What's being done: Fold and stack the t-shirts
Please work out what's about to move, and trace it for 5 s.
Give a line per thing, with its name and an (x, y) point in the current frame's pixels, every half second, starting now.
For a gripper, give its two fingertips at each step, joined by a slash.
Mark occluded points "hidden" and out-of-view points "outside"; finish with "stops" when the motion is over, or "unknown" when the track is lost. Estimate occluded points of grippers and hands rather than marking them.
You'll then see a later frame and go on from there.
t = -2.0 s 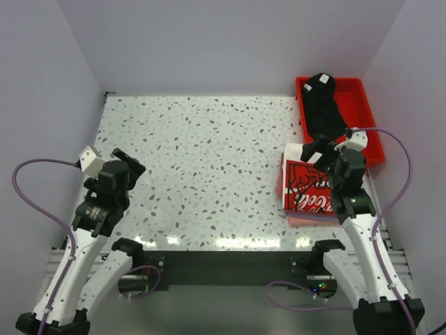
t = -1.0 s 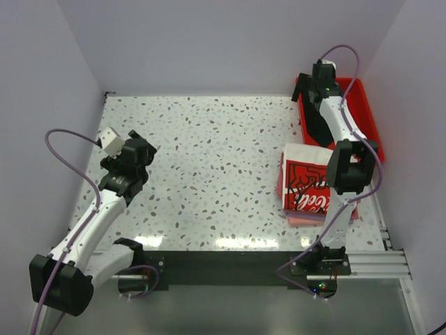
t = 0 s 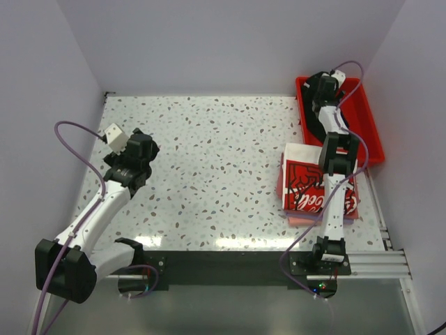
black t-shirt: (323, 109) (323, 109) (322, 108) (314, 105) (262, 97) (191, 153) (188, 155) (188, 155) (188, 154) (186, 155) (183, 153)
robot's left gripper: (127, 162)/(146, 144) (126, 161)/(145, 143) (127, 161)/(147, 144) (130, 160)/(149, 143) (135, 168)/(154, 151) (131, 179)/(150, 163) (142, 183)/(162, 169) (154, 168)/(167, 158) (163, 154)/(164, 154) (160, 153)/(161, 153) (159, 154)/(159, 154)
robot's right gripper: (311, 95)/(328, 103) (318, 93)/(318, 93) (318, 90)/(319, 90) (312, 91)/(313, 91) (257, 77)/(258, 77) (207, 121)/(227, 111) (227, 152)/(247, 144) (228, 164)/(247, 154) (225, 168)/(242, 158) (220, 165)/(233, 158) (221, 159)/(221, 159)

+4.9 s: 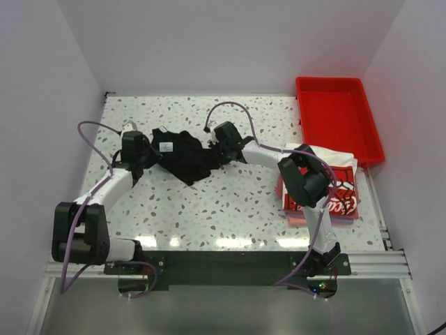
black t-shirt: (184, 156) (179, 142) (163, 145) (179, 175) (184, 184) (184, 184) (184, 184) (187, 172) (197, 129) (149, 146) (185, 176)
robot's left gripper: (159, 154)/(159, 154) (143, 130)/(144, 129) (99, 122)/(100, 122) (135, 136)/(154, 122) (164, 162)/(184, 153) (201, 152)/(223, 150) (207, 156)/(214, 156) (197, 137)/(198, 137) (95, 77)/(96, 77) outside (69, 91)/(69, 91)
robot's right gripper: (219, 160)/(219, 160) (238, 114)/(239, 114) (279, 116)/(279, 116) (258, 141)/(258, 141) (257, 157)/(257, 157) (259, 165)/(259, 165) (261, 166)/(261, 166) (264, 158)/(264, 158) (299, 90)/(300, 90) (367, 81)/(367, 81) (304, 68)/(304, 68)

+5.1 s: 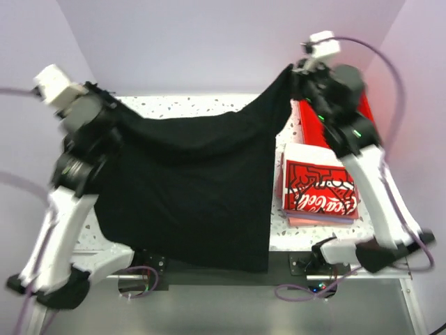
black t-shirt: (191, 180) (178, 158) (180, 156) (180, 157) (187, 160) (198, 163) (203, 159) (204, 156) (203, 156) (202, 152) (198, 144)
robot's left gripper: (86, 91)/(86, 91) (120, 139)/(140, 126) (133, 153)/(152, 140) (145, 174)/(163, 162) (172, 199)/(190, 187) (204, 199)/(221, 187) (221, 185)/(242, 177) (170, 153)/(192, 144) (158, 140)/(178, 133) (148, 143)/(168, 135) (144, 151)/(163, 142)
robot's right gripper: (291, 71)/(291, 71) (248, 116)/(268, 110) (219, 161)/(239, 152) (214, 185)/(233, 178) (223, 177)/(242, 171) (224, 144)/(242, 140) (222, 126)/(240, 121) (235, 144)/(256, 140) (239, 162)/(259, 159) (237, 145)/(256, 142) (242, 125)/(261, 123)

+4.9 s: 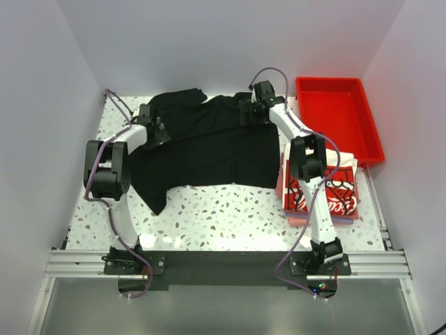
black t-shirt: (198, 144) (198, 144) (198, 144) (196, 148) (195, 150) (195, 150) (195, 150) (194, 152) (194, 152) (194, 152) (189, 155)
robot's left gripper: (144, 151)/(163, 142) (157, 175)/(178, 163) (165, 193)/(183, 181) (151, 213)/(170, 197) (147, 199)/(167, 184) (170, 191)/(189, 181) (176, 200)/(195, 193) (182, 210)/(202, 205) (160, 146)/(182, 136) (149, 142)/(167, 132) (135, 147)/(152, 135)
robot's right gripper: (242, 125)/(261, 123) (235, 140)/(254, 135) (240, 165)/(260, 161) (243, 161)/(263, 157) (245, 163)/(265, 158) (245, 164)/(265, 159) (246, 167)/(266, 162) (247, 167)/(267, 162) (245, 159)/(266, 154) (239, 180)/(259, 175) (238, 189)/(257, 184)

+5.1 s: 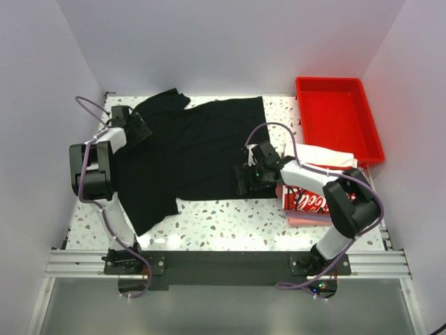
robot's left gripper: (131, 148)/(148, 136) (129, 156)/(147, 143) (135, 105)/(152, 95) (161, 106)/(177, 100) (157, 102)/(173, 94) (159, 99)/(174, 90) (156, 92)/(174, 82) (157, 198)/(176, 184) (136, 227)/(150, 207) (138, 227)/(151, 209) (144, 227)/(153, 216)
robot's right gripper: (237, 193)/(256, 188) (243, 203)/(264, 199) (235, 145)/(256, 143) (241, 128)/(261, 127) (240, 122)/(259, 121) (241, 119)/(259, 117) (248, 115)/(267, 114) (257, 149)/(278, 149) (258, 152)/(280, 152) (260, 153)/(281, 154) (262, 154)/(284, 154)

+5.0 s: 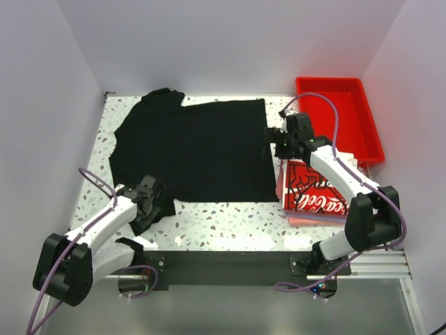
black t-shirt: (188, 156) (188, 155) (188, 155) (188, 155) (188, 155) (188, 155) (187, 156) (188, 157) (189, 159) (191, 152) (193, 145)
robot's left gripper: (144, 227)/(152, 216) (148, 221)/(148, 220) (142, 214)/(143, 214) (140, 214)/(140, 213) (140, 211)/(140, 210) (136, 211)/(137, 211) (134, 211)/(135, 210) (133, 210)/(134, 209) (132, 208)/(133, 207) (137, 185)/(138, 184) (140, 161)/(141, 160)
robot's right gripper: (262, 154)/(284, 154) (261, 158)/(283, 158) (245, 198)/(265, 186) (253, 208)/(268, 199) (258, 206)/(264, 203) (258, 207)/(262, 204) (257, 204)/(263, 200) (258, 208)/(259, 207) (260, 213)/(261, 213) (257, 190)/(258, 189) (256, 171)/(257, 171)

